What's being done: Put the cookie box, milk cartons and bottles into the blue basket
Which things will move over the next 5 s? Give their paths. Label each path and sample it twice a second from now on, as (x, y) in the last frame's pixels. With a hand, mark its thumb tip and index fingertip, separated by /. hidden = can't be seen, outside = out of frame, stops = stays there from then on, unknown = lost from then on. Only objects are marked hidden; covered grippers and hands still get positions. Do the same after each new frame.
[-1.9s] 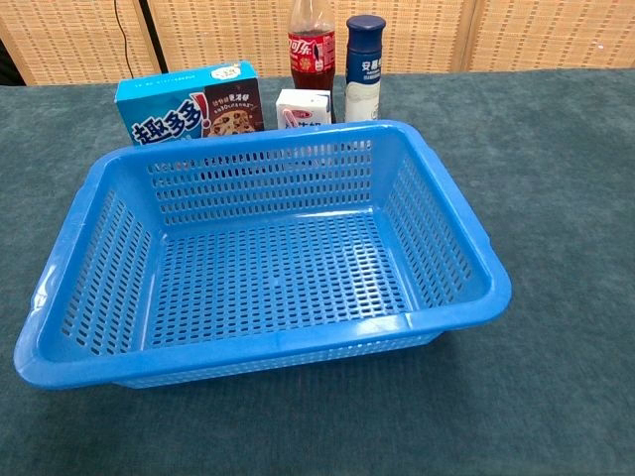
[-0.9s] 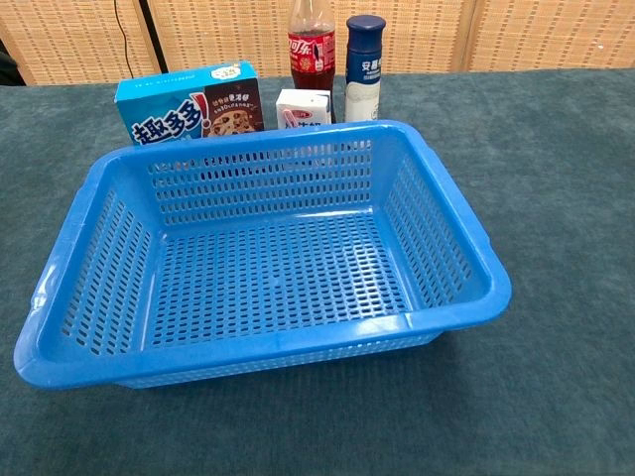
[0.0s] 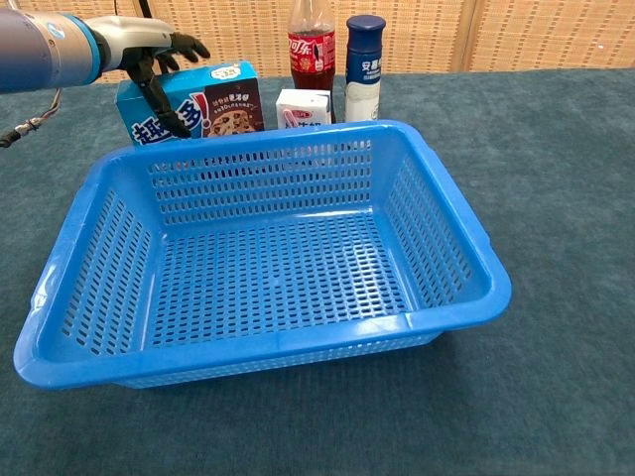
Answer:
blue cookie box: (193, 124) (192, 84) (184, 0) (177, 67) (228, 166) (251, 235) (266, 281) stops
left robot hand: (188, 135)/(208, 56) (189, 101)/(198, 32) outside (166, 74)/(198, 0) (216, 182)/(246, 76) (235, 244)/(276, 136) (224, 276)/(315, 145) (175, 91)/(233, 0) (96, 34)/(129, 0) (142, 77)/(162, 14) (185, 111)/(199, 42)

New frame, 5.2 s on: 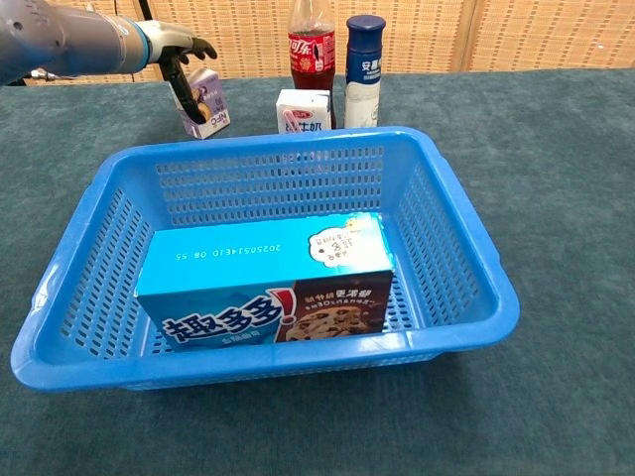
purple juice carton: (200, 103) (200, 107) (202, 79) (182, 36) (188, 102) (201, 204) (214, 248) (205, 248) stops
left robot hand: (202, 122)/(215, 57) (210, 105)/(223, 93) (212, 73)/(225, 63) (179, 15)/(203, 11) (184, 85)/(226, 86) (192, 202)/(252, 190) (178, 244)/(301, 172) (211, 153)/(296, 50) (248, 107)/(297, 26) (287, 110)/(321, 53) (295, 132)/(328, 85)

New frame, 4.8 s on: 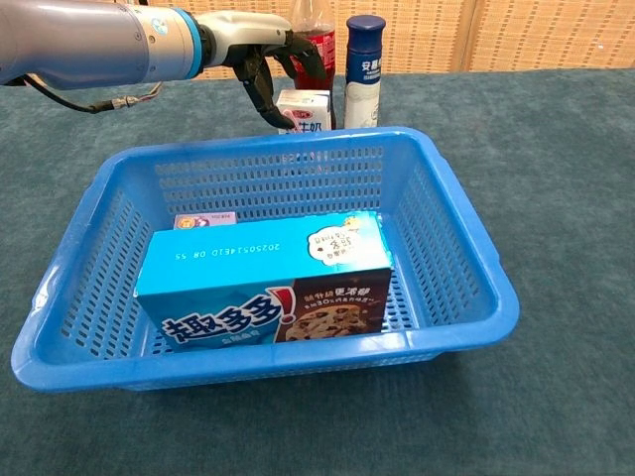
white milk carton: (305, 133) (305, 133) (307, 114) (312, 69) (243, 38) (282, 152) (338, 236) (357, 257) stops
left robot hand: (293, 126)/(324, 77) (300, 142)/(332, 96) (308, 118)/(330, 73) (314, 70)/(331, 26) (229, 21)/(264, 0) (273, 149)/(311, 107) (329, 206)/(389, 128) (311, 123)/(360, 26) (146, 81)/(189, 0) outside outside

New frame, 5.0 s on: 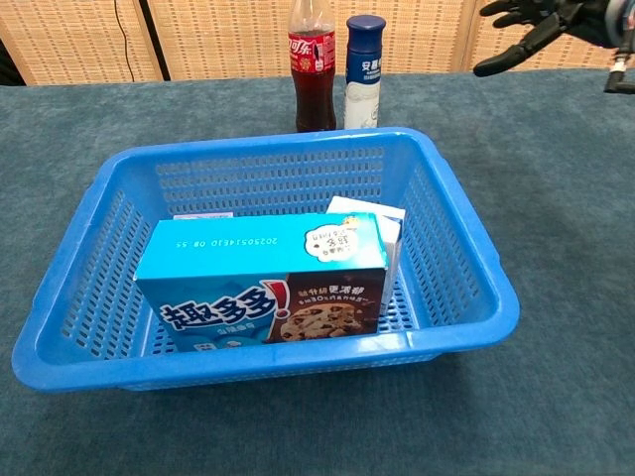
blue and white bottle: (363, 81) (363, 81) (361, 82) (368, 72) (403, 38) (434, 8) (407, 42) (388, 129) (371, 180) (366, 188) (366, 188)
right robot hand: (476, 70)/(476, 0) (386, 67)/(382, 0) (362, 59)/(371, 14) (356, 43)/(375, 13) (397, 13)/(415, 0) outside (381, 20)/(382, 0) (379, 102)/(369, 60) (423, 156)/(367, 46) (472, 48)/(423, 8) (453, 11)/(427, 0)

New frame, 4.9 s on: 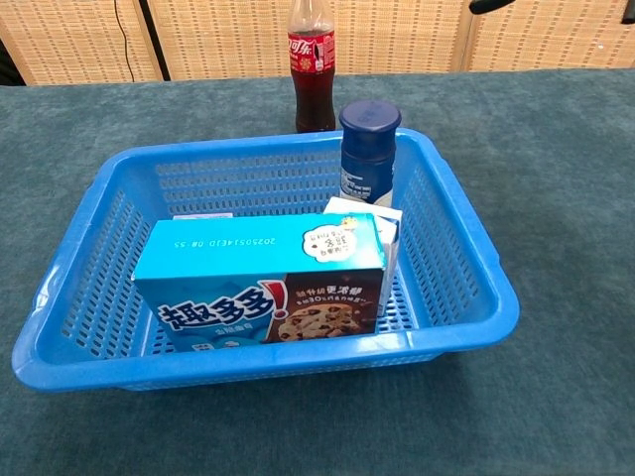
blue and white bottle: (366, 188) (366, 188) (366, 188) (366, 188) (366, 188) (366, 188) (366, 189) (367, 190) (377, 192) (392, 192) (392, 192)
cola bottle: (313, 58) (313, 58) (313, 58) (316, 61) (331, 22) (353, 0) (352, 19) (348, 45) (341, 95) (352, 129) (349, 136)
right robot hand: (472, 8)/(442, 0) (374, 24)/(367, 0) (310, 37)/(313, 0) (314, 32)/(319, 6) outside outside outside outside (355, 50)/(338, 12) (389, 82)/(351, 32) (427, 31)/(387, 0)

